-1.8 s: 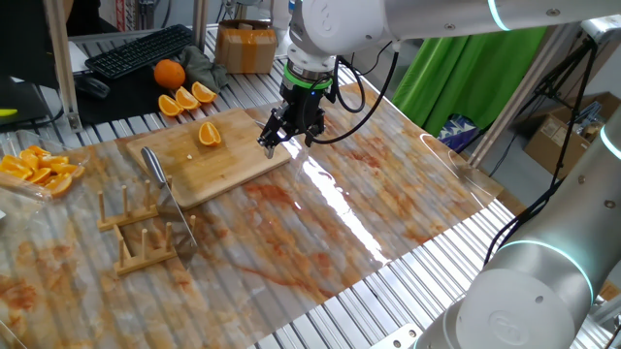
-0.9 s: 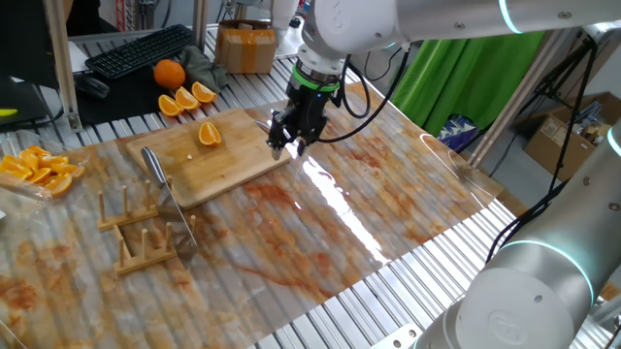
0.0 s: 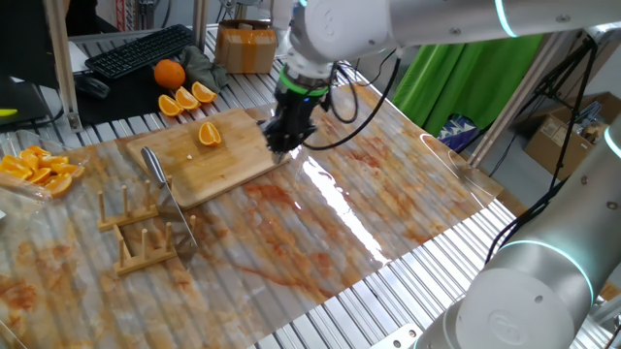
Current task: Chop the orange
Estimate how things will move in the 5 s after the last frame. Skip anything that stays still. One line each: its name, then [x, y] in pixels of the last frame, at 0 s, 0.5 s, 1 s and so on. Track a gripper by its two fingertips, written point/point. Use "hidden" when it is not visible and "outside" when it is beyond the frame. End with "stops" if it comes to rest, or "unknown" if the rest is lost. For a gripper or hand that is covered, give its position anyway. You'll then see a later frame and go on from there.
gripper: [271, 167]/[271, 167] [251, 179]/[251, 179] [232, 186]/[232, 186] [221, 190]/[221, 190] [222, 190]/[222, 190] [222, 190]/[222, 190] [221, 190]/[221, 190] [221, 190]/[221, 190] [221, 190]/[221, 190] [199, 195]/[199, 195] [184, 196]/[184, 196]

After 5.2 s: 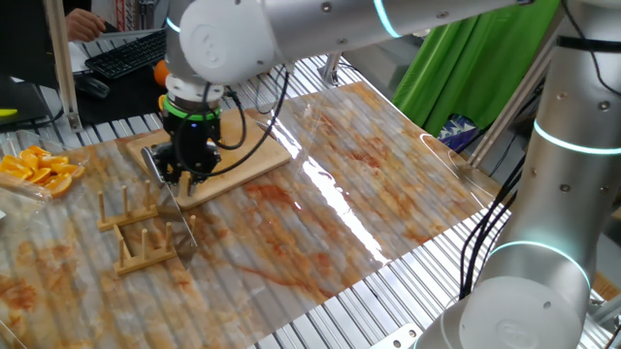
steel cleaver: [172, 211] [172, 211] [172, 211] [172, 211] [172, 211] [172, 211] [172, 211] [171, 211] [169, 210] [166, 208] [167, 199]
gripper: [179, 196]/[185, 196] [170, 199]/[180, 198] [163, 204]/[182, 202] [161, 210]/[180, 208] [160, 213]/[179, 211] [160, 216]/[179, 214] [163, 219]/[175, 218] [164, 220]/[173, 219] [165, 220]/[167, 220] [164, 220]/[164, 220] [164, 210]/[164, 210]

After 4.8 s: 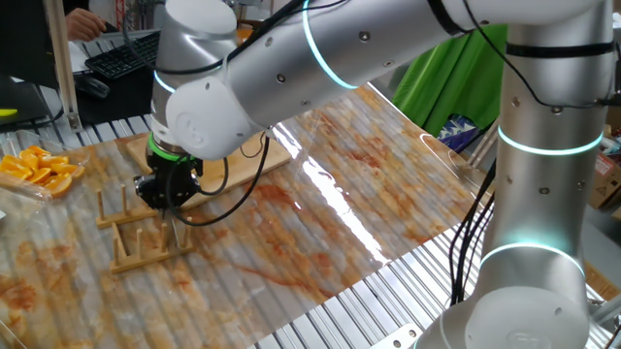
steel cleaver: [165, 207] [171, 187] [178, 168] [187, 152] [203, 138] [219, 128] [225, 125] [225, 125] [223, 125] [222, 126] [209, 107]
gripper: [163, 217]/[163, 216] [167, 203]/[167, 203] [174, 186]/[174, 186] [182, 164]/[183, 164] [196, 147]/[196, 147] [214, 136]/[215, 136] [219, 130]/[219, 130] [219, 131]/[219, 131] [219, 130]/[219, 130] [219, 131]/[220, 131] [208, 116]/[208, 116]

